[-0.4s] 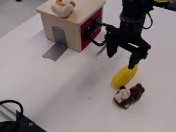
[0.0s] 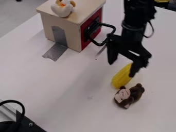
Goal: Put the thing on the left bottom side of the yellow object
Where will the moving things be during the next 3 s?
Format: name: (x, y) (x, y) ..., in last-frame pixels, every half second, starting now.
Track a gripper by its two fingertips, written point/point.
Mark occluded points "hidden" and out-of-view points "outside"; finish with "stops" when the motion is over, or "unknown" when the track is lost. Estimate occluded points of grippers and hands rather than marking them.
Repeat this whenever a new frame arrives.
brown plush monkey: (129, 96) (128, 96) (128, 96) (128, 96) (122, 98) (107, 82) (72, 66)
black robot gripper: (111, 64)/(131, 77) (118, 77)/(134, 89) (125, 90)/(137, 101) (131, 102)/(138, 110) (124, 106)/(127, 111) (111, 85)/(114, 88) (74, 69)/(77, 71)

